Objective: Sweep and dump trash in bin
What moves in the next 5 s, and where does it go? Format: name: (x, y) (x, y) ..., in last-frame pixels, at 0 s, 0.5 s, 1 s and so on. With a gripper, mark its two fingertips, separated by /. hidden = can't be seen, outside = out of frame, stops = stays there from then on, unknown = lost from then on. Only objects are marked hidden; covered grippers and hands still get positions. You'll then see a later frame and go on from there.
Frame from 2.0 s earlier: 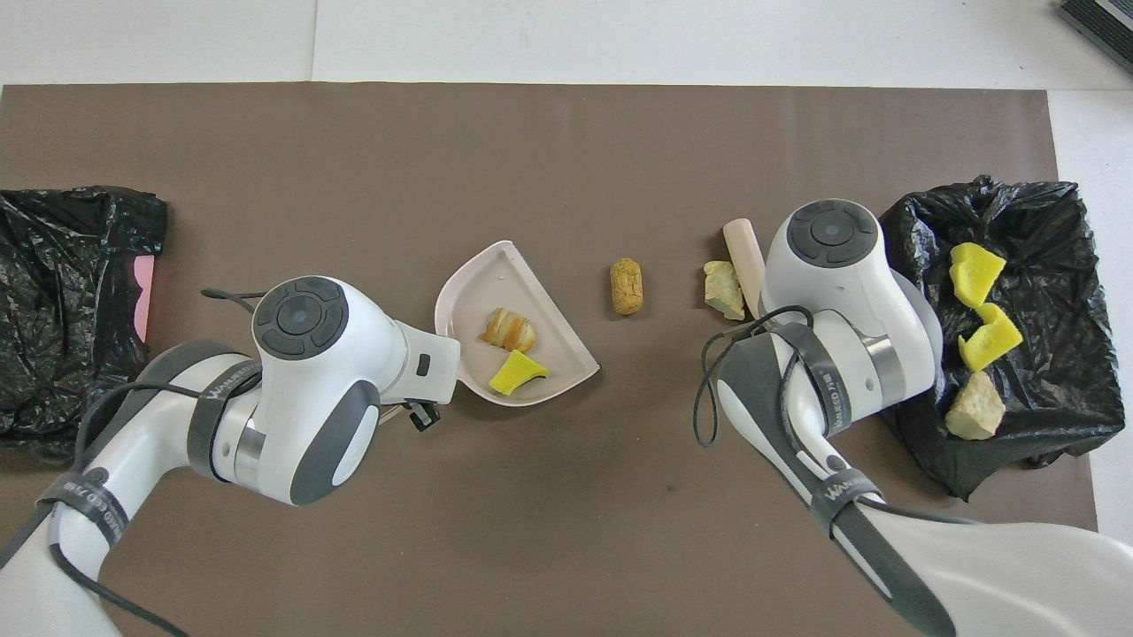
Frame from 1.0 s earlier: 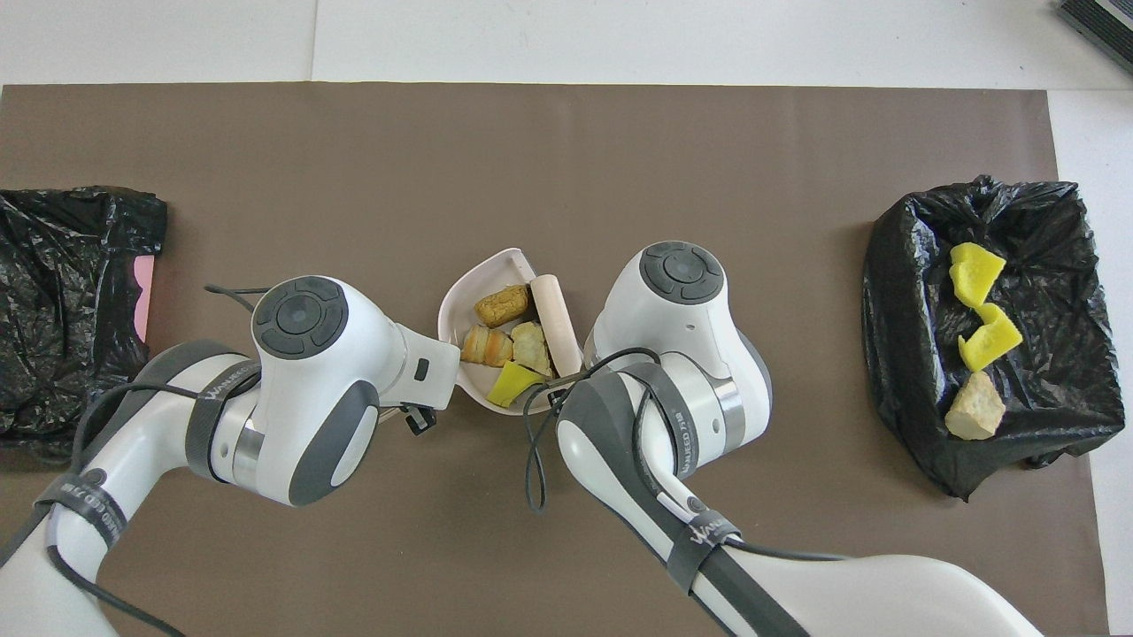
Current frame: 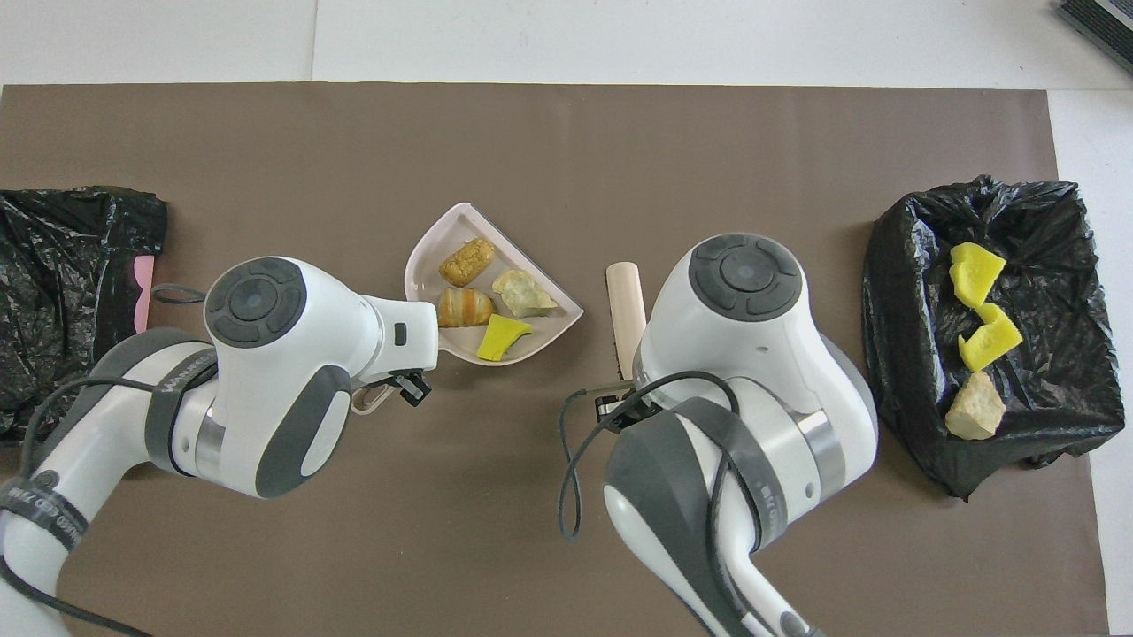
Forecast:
beige dustpan: (478, 301) (331, 242) (99, 225) (0, 278) (0, 345) hidden hidden hidden hidden (55, 186) (234, 162)
beige hand brush: (635, 382) (595, 459) (527, 499) (520, 509) (513, 520) stops
brown nugget: (467, 260) (305, 198) (71, 182) hidden hidden (30, 273) stops
pale food chunk: (522, 292) (385, 223) (163, 186) (23, 245) (12, 332) (32, 352) (31, 343) (5, 296) (2, 298) (0, 299) hidden
striped bread piece: (464, 308) (322, 254) (103, 235) hidden hidden hidden hidden (50, 329) (55, 326) stops
yellow sponge wedge: (503, 336) (374, 273) (159, 235) (12, 280) hidden (11, 380) (1, 358) (9, 333) stops
robot's left gripper: (409, 374)/(393, 360) (267, 335)/(245, 324) (43, 330)/(15, 327) outside outside outside outside outside outside outside (164, 259)/(135, 249)
robot's right gripper: (655, 430)/(635, 433) (609, 509)/(588, 511) (538, 543)/(518, 545) (527, 551)/(508, 552) (531, 565)/(491, 567) (563, 532)/(486, 536) (632, 452)/(547, 460) (761, 355)/(678, 373) (937, 290)/(855, 317) (1068, 284)/(973, 305) (1128, 304)/(1031, 302)

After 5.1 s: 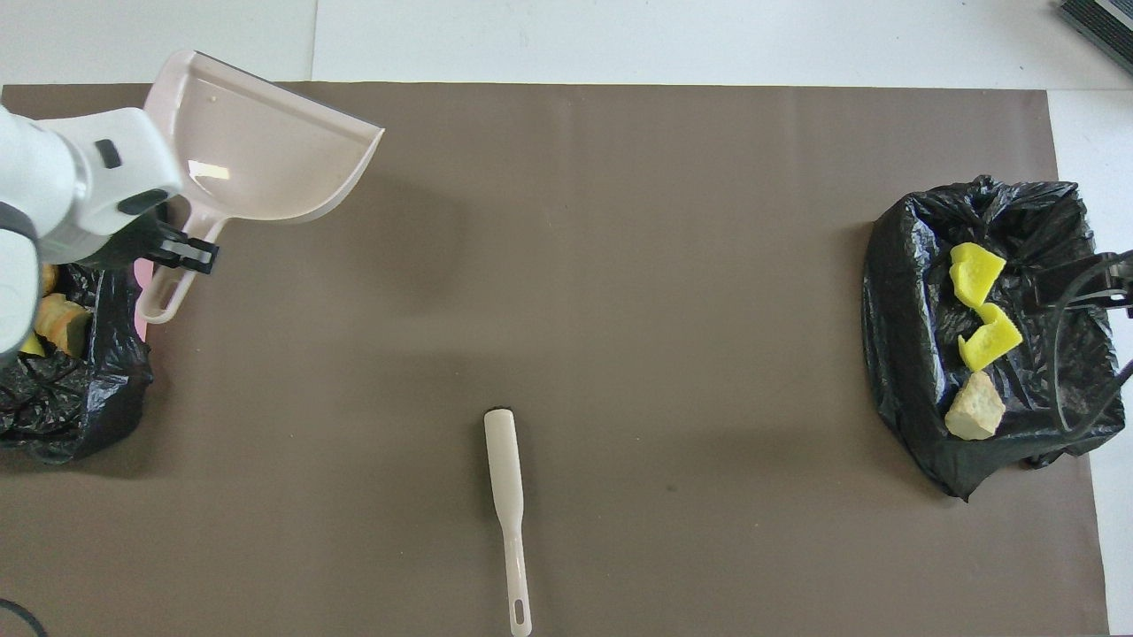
beige dustpan: (258, 159) (492, 203) (544, 232) (562, 244) stops
robot's left gripper: (205, 260)/(177, 251) (480, 290)/(457, 287) (529, 309)/(507, 306) (559, 323)/(538, 322) (525, 299)/(458, 302) (357, 278)/(282, 290) (197, 284)/(109, 290) (109, 287)/outside (121, 285)/(15, 292) (111, 293)/(3, 301) (99, 297)/outside

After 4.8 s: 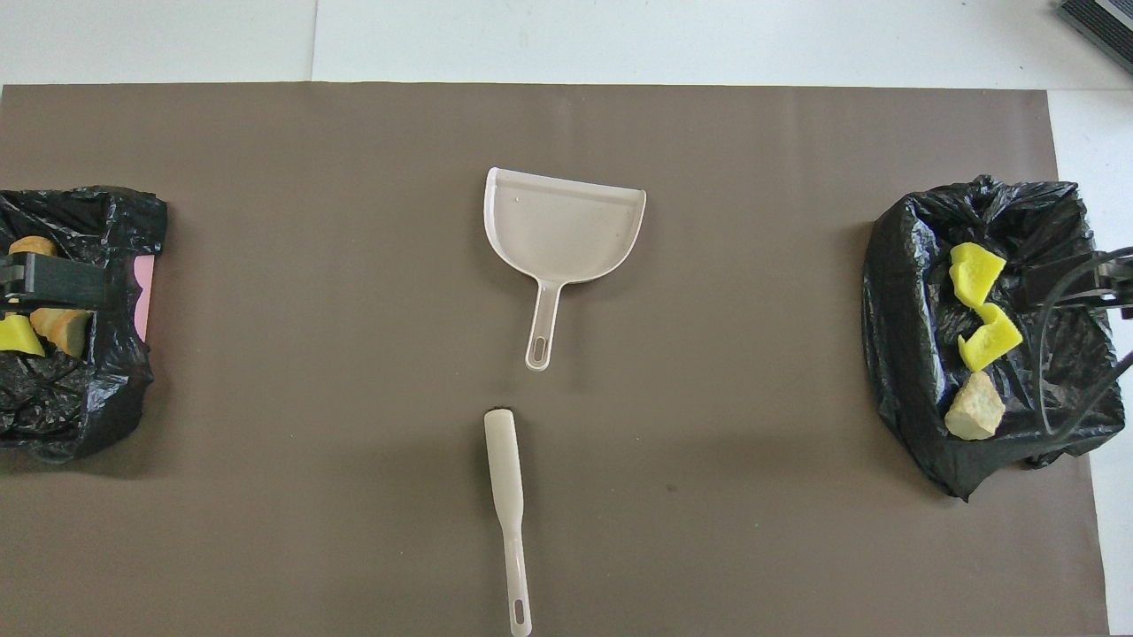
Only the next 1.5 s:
robot's left gripper: (101, 297)/outside (92, 297)/outside (87, 299)/outside (76, 305)/outside

